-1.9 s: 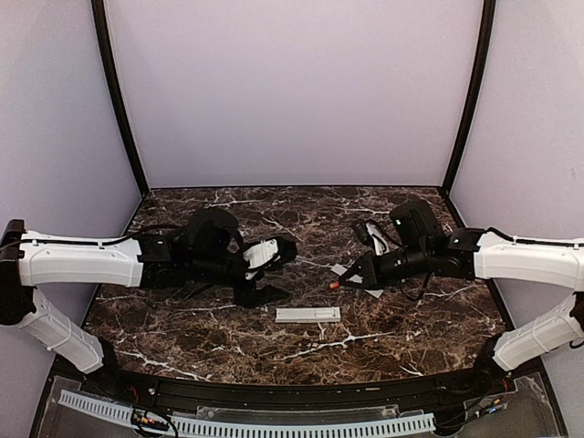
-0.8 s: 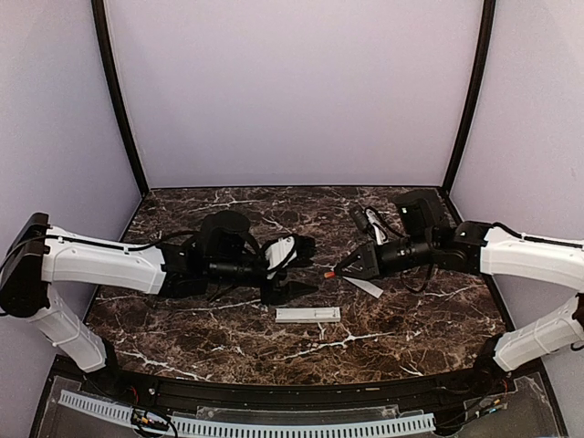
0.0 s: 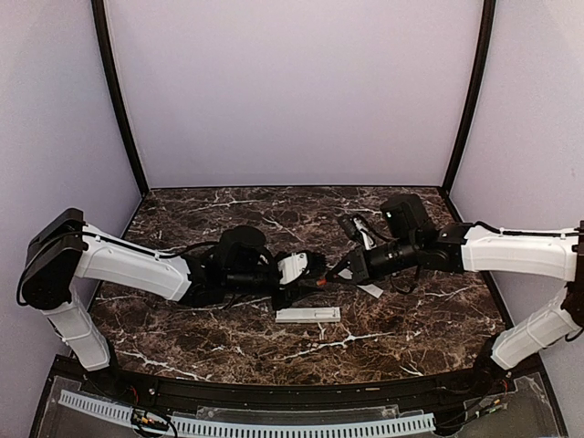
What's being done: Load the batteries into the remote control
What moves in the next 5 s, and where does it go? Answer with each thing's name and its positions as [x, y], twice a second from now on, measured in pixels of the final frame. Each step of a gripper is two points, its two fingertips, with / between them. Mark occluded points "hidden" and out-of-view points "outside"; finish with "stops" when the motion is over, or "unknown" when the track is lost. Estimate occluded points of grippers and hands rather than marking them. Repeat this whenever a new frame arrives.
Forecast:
red battery: [323, 280] [321, 281] [319, 284] [317, 293] [322, 303] [325, 305] [325, 309] stops
robot's left gripper: [320, 277]/[323, 291] [322, 280]/[323, 287] [321, 281]/[322, 284] [310, 295]/[310, 298] [320, 302]/[320, 305] [321, 305]/[321, 308] [320, 311]/[320, 314] [320, 305]/[322, 317] [295, 256]/[307, 280] [204, 234]/[234, 242] [174, 237]/[200, 232]
robot's right gripper: [328, 277]/[329, 277] [326, 277]/[327, 277] [326, 277]/[328, 277] [338, 266]/[349, 267] [349, 273]/[363, 274] [351, 273]/[365, 274] [353, 271]/[368, 273] [354, 274]/[369, 276] [342, 262]/[354, 254] [318, 294]/[319, 278] [319, 308]/[317, 292]

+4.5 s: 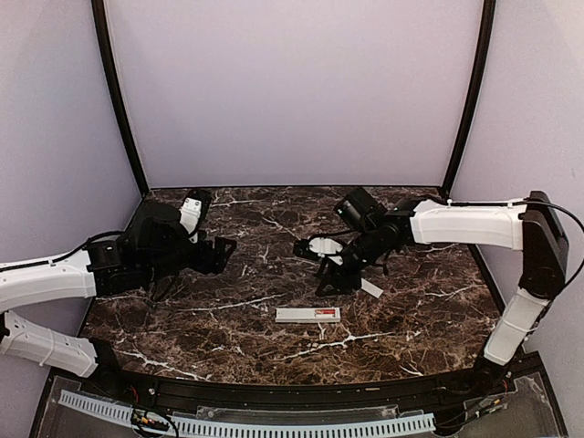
black and green battery: [142, 308] [142, 308] [142, 308] [142, 308] [142, 308] [142, 308] [142, 308] [142, 308] [142, 308] [140, 296] [161, 246]
robot's left gripper: [207, 235]/[235, 244] [175, 237]/[201, 232] [172, 238]/[198, 231] [174, 237]/[199, 230] [173, 237]/[198, 229] [152, 276]/[174, 256] [129, 297]/[142, 272] [141, 311]/[153, 291] [145, 307]/[149, 301] [148, 299]/[148, 298] [155, 238]/[156, 237]
robot's right gripper: [319, 294]/[320, 278] [319, 307]/[317, 291] [318, 313]/[317, 299] [320, 314]/[319, 302] [320, 315]/[319, 302] [311, 291]/[310, 273] [313, 286]/[315, 269] [312, 286]/[314, 269] [313, 287]/[316, 271] [316, 292]/[320, 273] [318, 302]/[320, 283]

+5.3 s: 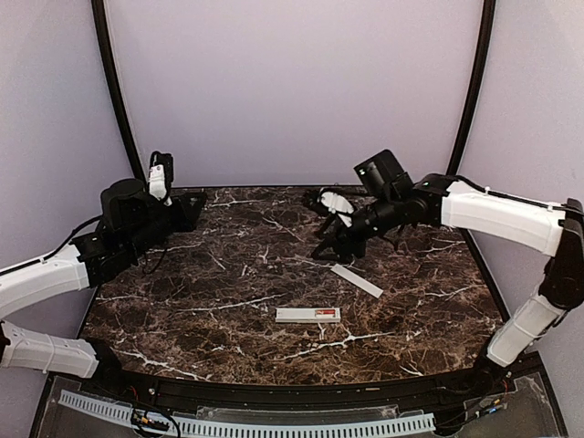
black and green battery: [203, 197] [260, 218] [263, 204] [260, 191] [255, 188] [257, 190] [264, 199] [289, 215] [304, 235] [297, 253] [297, 255]
robot's left gripper: [203, 196]/[204, 196] [258, 218]/[259, 220] [260, 200]/[260, 202] [259, 186]/[260, 187] [254, 183]/[254, 183] [258, 187]/[258, 188] [259, 188]/[260, 189] [238, 195]/[252, 227] [264, 233]/[268, 272] [294, 248]/[292, 267] [296, 247]/[295, 254]
robot's right gripper: [313, 257]/[319, 237] [304, 196]/[313, 188] [285, 229]/[292, 217] [257, 223]/[263, 214] [256, 211]/[265, 200] [254, 207]/[259, 201] [258, 205]/[259, 203] [301, 221]/[302, 219] [311, 246]/[312, 244] [299, 263]/[300, 262] [299, 267]/[300, 266]

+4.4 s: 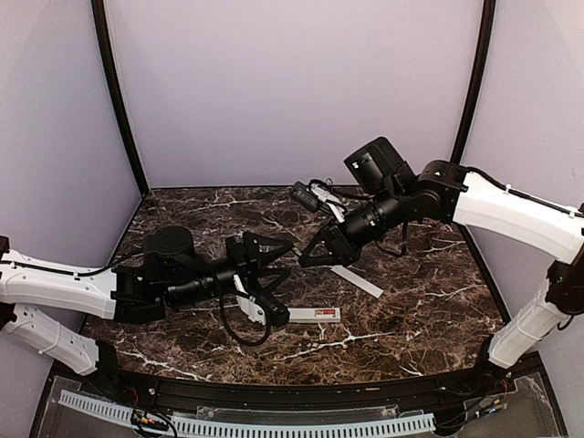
black and green battery: [297, 253] [297, 255] [297, 257] hidden hidden hidden [312, 318] stops
robot's left gripper: [292, 245]/[290, 271] [296, 246]/[295, 256] [295, 250]/[295, 254] [292, 262]/[292, 267] [305, 311]/[305, 316] [313, 310]/[313, 314] [316, 312]/[316, 316] [313, 313]/[313, 316] [313, 313]/[313, 317] [314, 312]/[314, 317] [317, 306]/[319, 320]
robot's right gripper: [301, 262]/[301, 261] [299, 267]/[300, 265] [301, 266]/[301, 265] [325, 241]/[334, 233] [335, 270]/[347, 266] [345, 277]/[356, 277] stops

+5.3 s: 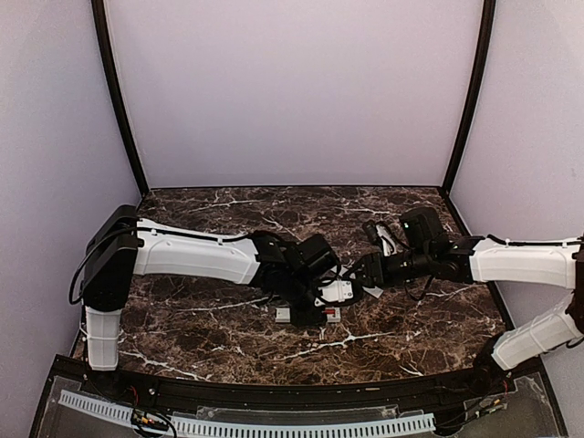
robot's left gripper: [320, 306]/[322, 324] [301, 277]/[313, 289] [299, 298]/[310, 303] [302, 308]/[315, 311] [308, 311]/[318, 312] [305, 312]/[313, 313] [306, 313]/[312, 314] [308, 314]/[313, 315] [313, 314]/[316, 314] stops
robot's right gripper: [344, 278]/[356, 278] [346, 288]/[357, 289] [341, 301]/[350, 303] [339, 308]/[348, 310] [338, 314]/[347, 315] [337, 313]/[345, 314] [336, 311]/[344, 312] stops

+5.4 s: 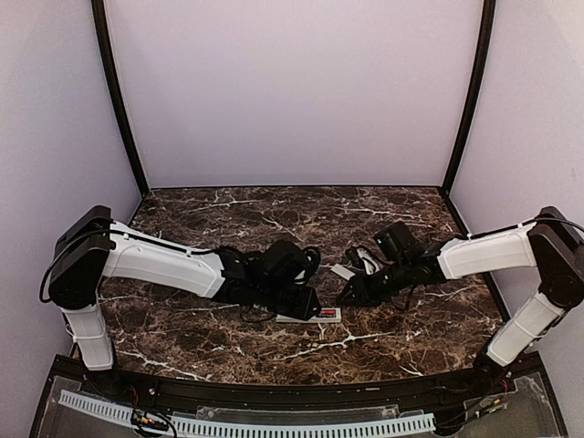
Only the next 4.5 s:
robot's left gripper: [311, 308]/[319, 309] [286, 289]/[296, 316] [285, 305]/[282, 334] [287, 308]/[287, 330] [288, 316]/[291, 332] [289, 316]/[292, 331] [289, 316]/[292, 331] [289, 316]/[293, 332] [292, 322]/[296, 334] [294, 326]/[298, 338]
robot's right gripper: [338, 302]/[346, 302] [335, 288]/[342, 288] [331, 289]/[337, 290] [329, 294]/[334, 295] [322, 311]/[324, 311] [315, 310]/[316, 310] [317, 312]/[317, 312] [319, 313]/[319, 313] [326, 297]/[330, 297] [322, 310]/[322, 310]

